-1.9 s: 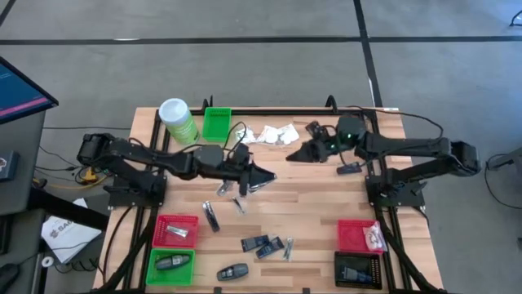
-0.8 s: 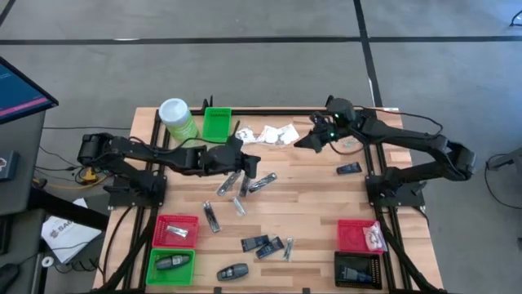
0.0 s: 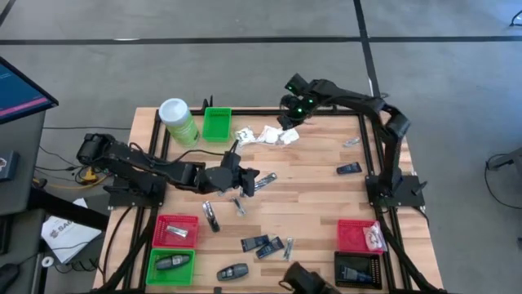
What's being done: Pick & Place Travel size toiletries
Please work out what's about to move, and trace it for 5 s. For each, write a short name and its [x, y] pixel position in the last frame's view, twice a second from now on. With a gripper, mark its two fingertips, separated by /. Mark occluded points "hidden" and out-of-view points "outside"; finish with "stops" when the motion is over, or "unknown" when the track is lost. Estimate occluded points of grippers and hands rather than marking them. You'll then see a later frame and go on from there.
clear packet of white toiletries: [287, 135] [287, 135] [287, 135] [287, 135] [287, 135] [287, 135] [291, 140] [291, 154] [287, 172] stops
robot's left gripper: [260, 171]/[260, 171] [260, 173]/[260, 173] [259, 173]/[259, 173] [260, 172]/[260, 172] [260, 174]/[260, 174] [259, 176]/[260, 176] [260, 177]/[260, 177] [260, 177]/[260, 177] [258, 180]/[258, 180] [255, 188]/[255, 188] [257, 190]/[257, 190]
robot's right gripper: [284, 129]/[284, 129] [292, 133]/[292, 133] [293, 131]/[293, 131] [296, 146]/[296, 146] [288, 139]/[288, 139] [292, 128]/[292, 128] [296, 139]/[296, 139] [304, 152]/[304, 152] [294, 167]/[294, 167] [289, 160]/[289, 160] [287, 157]/[287, 157]

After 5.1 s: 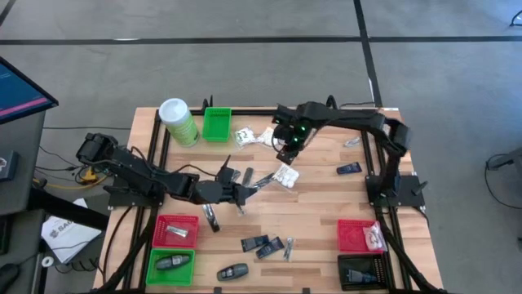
clear packet of white toiletries: [286, 176] [286, 176] [286, 176] [288, 176] [290, 177] [287, 185] [285, 192] [284, 192] [282, 192] [281, 195] [278, 196]
robot's left gripper: [257, 191]/[257, 191] [272, 196]/[272, 196] [278, 197]/[278, 197] [277, 195]/[277, 195] [277, 194]/[277, 194] [270, 195]/[271, 195] [268, 201]/[274, 198] [271, 205]/[275, 203] [271, 207]/[273, 206] [267, 208]/[271, 207] [268, 202]/[272, 200]
robot's right gripper: [287, 159]/[287, 159] [299, 170]/[299, 170] [298, 170]/[298, 170] [298, 174]/[298, 174] [294, 172]/[294, 172] [294, 181]/[294, 181] [289, 184]/[289, 184] [287, 183]/[287, 183] [287, 181]/[287, 181] [287, 191]/[287, 191] [283, 193]/[283, 193]

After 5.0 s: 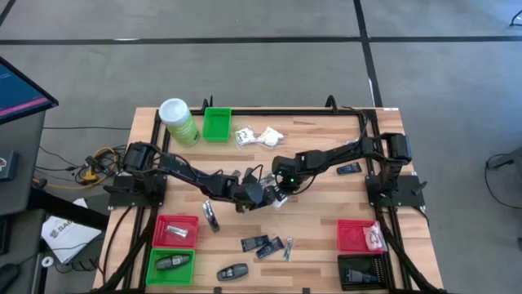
clear packet of white toiletries: [278, 196] [277, 195] [277, 194] [279, 195] [281, 194] [278, 188] [277, 189] [277, 189] [278, 181] [279, 167] [279, 165]
robot's left gripper: [268, 202]/[272, 200] [268, 203]/[272, 202] [265, 197]/[269, 196] [270, 198]/[272, 197] [275, 198]/[275, 198] [271, 190]/[271, 190] [267, 184]/[267, 184] [267, 193]/[267, 193] [274, 185]/[274, 185] [271, 168]/[271, 168] [271, 171]/[271, 171]
robot's right gripper: [283, 193]/[283, 193] [282, 193]/[282, 193] [281, 191]/[281, 191] [282, 191]/[282, 191] [285, 185]/[285, 185] [286, 166]/[286, 166] [285, 177]/[285, 177] [286, 182]/[286, 180] [276, 198]/[278, 182] [277, 190]/[279, 176] [275, 181]/[277, 169]

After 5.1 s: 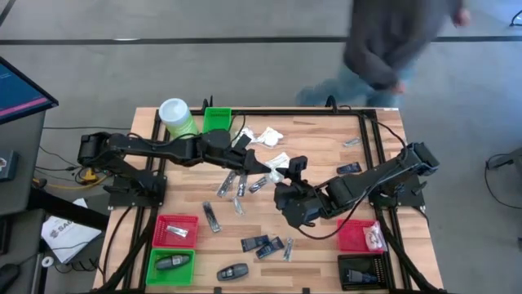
clear packet of white toiletries: [279, 166] [278, 167] [268, 174] [270, 179] [269, 180] [264, 176] [267, 179] [267, 188] [268, 207] [273, 216] [273, 216]
robot's left gripper: [271, 171]/[271, 171] [270, 171]/[270, 170] [258, 153]/[259, 154] [251, 163]/[249, 172] [256, 170]/[255, 183] [263, 172]/[262, 185] [262, 179]/[262, 179] [257, 191]/[257, 191] [255, 210]/[255, 210] [263, 214]/[263, 215] [263, 215]/[263, 215]
robot's right gripper: [274, 178]/[276, 168] [275, 173]/[275, 172] [274, 174]/[274, 174] [272, 176]/[272, 176] [271, 175]/[271, 175] [269, 169]/[269, 169] [266, 165]/[267, 164] [267, 175]/[269, 167] [265, 188]/[268, 174] [263, 203]/[266, 190] [265, 206]/[267, 194]

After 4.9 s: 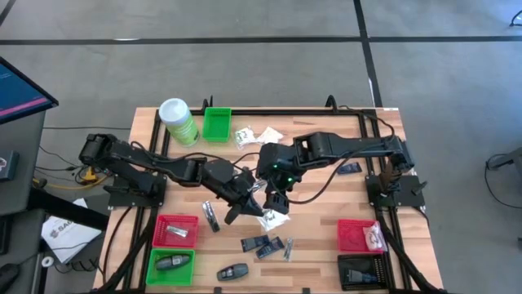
clear packet of white toiletries: [273, 216] [273, 216] [273, 216] [275, 213] [275, 209] [258, 191] [263, 167] [301, 174] [326, 206] [339, 221] [351, 227]
robot's left gripper: [263, 215]/[263, 215] [263, 215]/[263, 215] [264, 214]/[264, 214] [266, 210]/[266, 210] [266, 203]/[266, 207] [253, 168]/[250, 178] [247, 181]/[246, 191] [268, 202]/[268, 210] [273, 208]/[273, 216] stops
robot's right gripper: [264, 206]/[266, 193] [265, 202]/[266, 196] [266, 205]/[267, 196] [268, 201]/[268, 198] [268, 198]/[268, 198] [257, 186]/[257, 186] [268, 160]/[268, 160] [303, 169]/[303, 169] [330, 209]/[330, 209] [342, 219]/[342, 219] [353, 224]/[353, 224]

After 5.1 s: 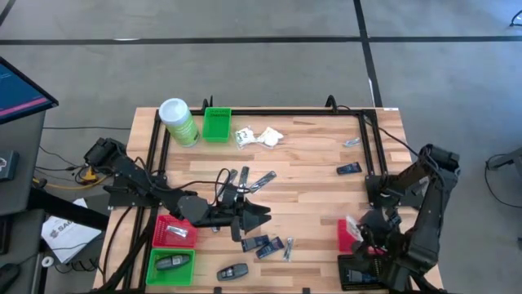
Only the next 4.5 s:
clear packet of white toiletries: [354, 228] [358, 230] [362, 231] [365, 233] stops
robot's left gripper: [271, 210]/[271, 217] [271, 211]/[271, 217] [271, 211]/[271, 217] [271, 210]/[271, 217] [271, 210]/[271, 217] [271, 210]/[271, 217] [271, 212]/[271, 219] [264, 209]/[265, 212] [245, 199]/[245, 199] [238, 193]/[238, 193]
robot's right gripper: [357, 225]/[357, 225] [362, 230]/[362, 230] [368, 233]/[368, 233] [366, 242]/[372, 237] [366, 245]/[373, 239] [360, 241]/[366, 234] [348, 221]/[352, 214] [320, 189]/[321, 186] [283, 165]/[283, 164] [259, 155]/[259, 155]

